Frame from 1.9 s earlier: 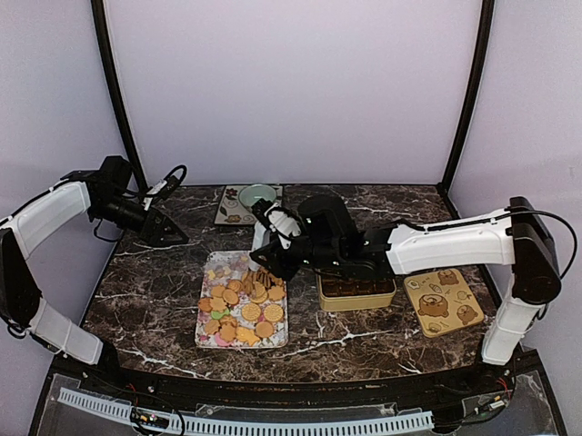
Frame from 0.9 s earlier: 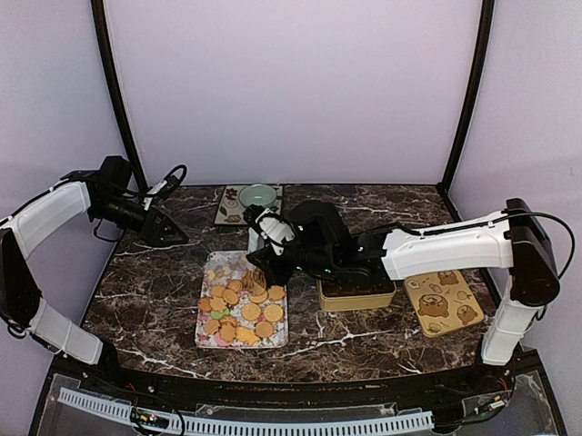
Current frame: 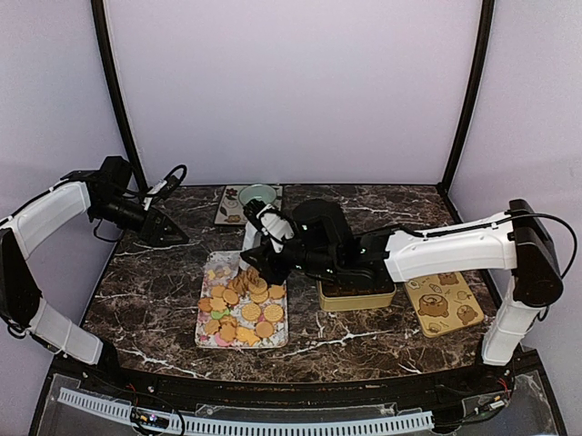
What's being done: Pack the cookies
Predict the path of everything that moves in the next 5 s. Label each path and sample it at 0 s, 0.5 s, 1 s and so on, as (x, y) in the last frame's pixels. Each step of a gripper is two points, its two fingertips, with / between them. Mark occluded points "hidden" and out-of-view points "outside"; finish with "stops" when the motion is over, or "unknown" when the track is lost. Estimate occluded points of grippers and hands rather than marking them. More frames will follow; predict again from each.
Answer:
white-handled tongs: (249, 258) (221, 267) (218, 264) (224, 268) (226, 270) (227, 271) (237, 258) (280, 201) (343, 214) (346, 216) (344, 211)
round golden cookie: (230, 296) (230, 296) (230, 296) (234, 298) (235, 298) (236, 298) (244, 287) (275, 233) (342, 245) (345, 249) (341, 253)
robot's right gripper: (242, 256)/(253, 244) (215, 265)/(226, 252) (212, 257)/(223, 246) (214, 261)/(223, 251) (219, 268)/(232, 255) (219, 271)/(231, 258) (224, 268)/(234, 258) (271, 191)/(283, 184) (344, 208)/(355, 203) (343, 211)/(354, 205) (339, 207)/(353, 200)

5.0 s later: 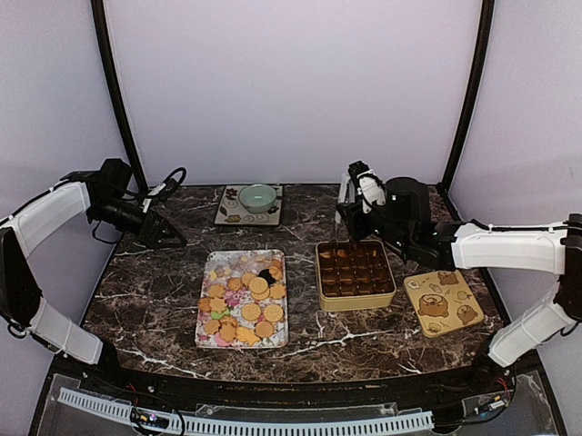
white-handled tongs: (344, 211) (268, 215) (208, 262) (206, 268) (207, 271) (211, 263) (245, 225) (349, 214) (365, 215) (369, 213) (370, 213)
flower-shaped golden cookie: (217, 304) (217, 304) (217, 304) (217, 303) (216, 301) (219, 294) (250, 255) (346, 245) (365, 246) stops
robot's left gripper: (175, 235)/(185, 243) (168, 234)/(180, 241) (157, 239)/(172, 244) stops
robot's right gripper: (338, 206)/(352, 199) (259, 210)/(274, 198) (200, 262)/(212, 248) (199, 271)/(211, 258) (202, 272)/(211, 262) (203, 264)/(212, 254) (242, 216)/(252, 208) (349, 209)/(360, 204) (363, 208)/(373, 204) (366, 204)/(376, 200) (365, 205)/(378, 200)

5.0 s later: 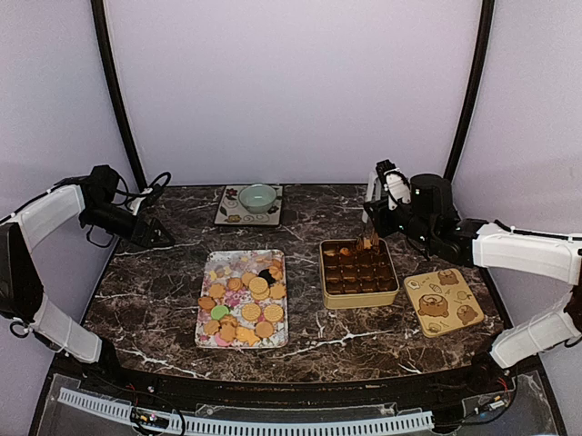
white-handled tongs: (370, 213) (367, 214) (287, 245) (231, 283) (220, 291) (219, 289) (218, 287) (241, 257) (325, 201) (389, 199) (387, 208)
scalloped golden cookie: (227, 332) (227, 332) (227, 332) (227, 332) (227, 332) (226, 332) (226, 332) (240, 306) (313, 248) (382, 240) (383, 246)
robot's right gripper: (366, 204)/(378, 199) (362, 205)/(377, 200) (294, 210)/(309, 199) (221, 292)/(232, 276) (207, 293)/(217, 277) (206, 296)/(215, 282) (206, 292)/(212, 282) (230, 252)/(237, 245) (333, 186)/(341, 182) (388, 190)/(396, 187) (385, 195)/(393, 192)

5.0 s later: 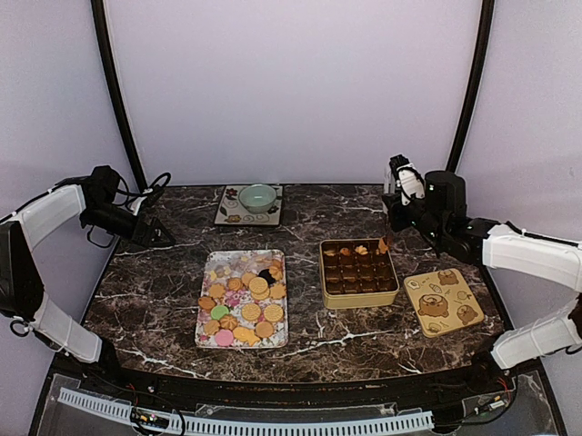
white-handled tongs: (387, 209) (379, 211) (366, 187) (268, 251) (235, 277) (223, 275) (215, 281) (216, 288) (216, 290) (235, 237) (234, 261)
robot's right gripper: (385, 196)/(392, 193) (377, 199)/(388, 194) (365, 184)/(376, 179) (265, 247)/(275, 236) (227, 278)/(237, 265) (213, 272)/(223, 259) (210, 281)/(219, 267) (208, 291)/(217, 277) (209, 289)/(215, 278) (227, 233)/(235, 224) (225, 259)/(233, 249)

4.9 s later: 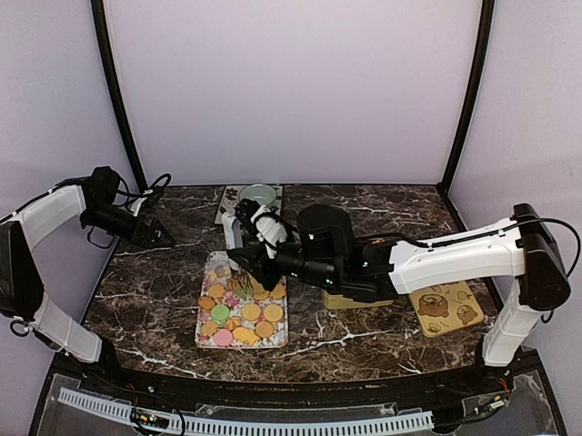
white-handled tongs: (236, 256) (217, 286) (208, 280) (221, 290) (231, 295) (231, 294) (254, 266) (309, 225) (333, 219) (336, 226) (335, 224)
swirled golden cookie: (233, 322) (232, 323) (231, 324) (233, 323) (235, 322) (235, 322) (254, 294) (304, 254) (327, 248) (331, 255) (329, 264)
robot's right gripper: (228, 254)/(236, 244) (209, 289)/(217, 277) (203, 283)/(213, 267) (214, 292)/(224, 277) (226, 298)/(235, 285) (228, 297)/(235, 285) (228, 272)/(236, 261) (306, 205)/(316, 197) (329, 216)/(339, 209) (332, 222)/(342, 215) (331, 221)/(345, 211)

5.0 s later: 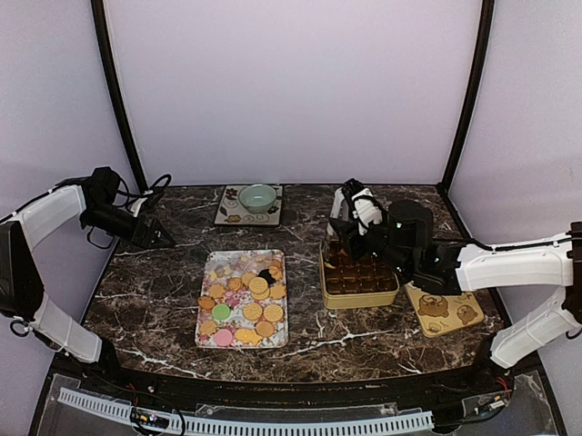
white-handled tongs: (335, 223) (286, 225) (211, 292) (197, 299) (199, 297) (207, 280) (216, 262) (269, 228) (312, 222) (348, 224) (349, 225)
round tan cookie: (208, 328) (208, 328) (208, 328) (209, 328) (211, 324) (215, 308) (219, 291) (263, 257) (307, 251) (346, 253) (349, 256)
robot's right gripper: (331, 220)/(345, 211) (280, 227)/(294, 214) (201, 293)/(210, 277) (189, 302)/(197, 287) (192, 300)/(199, 285) (198, 301)/(205, 288) (201, 289)/(206, 279) (261, 223)/(268, 215) (344, 216)/(351, 211) (348, 219)/(355, 214) (346, 223)/(358, 215)

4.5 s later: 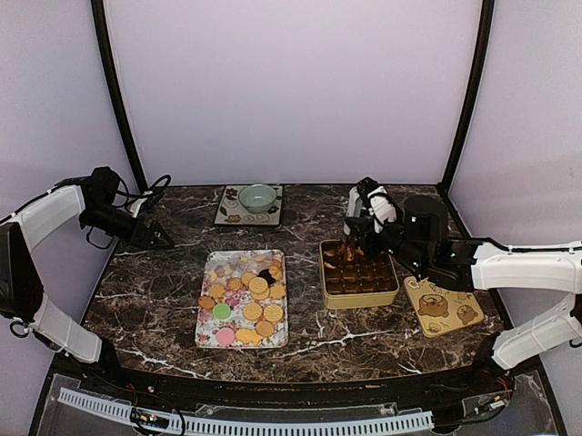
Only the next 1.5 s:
robot's right gripper: (348, 219)/(355, 214) (346, 223)/(358, 215) (348, 207)/(357, 201) (341, 218)/(349, 213)

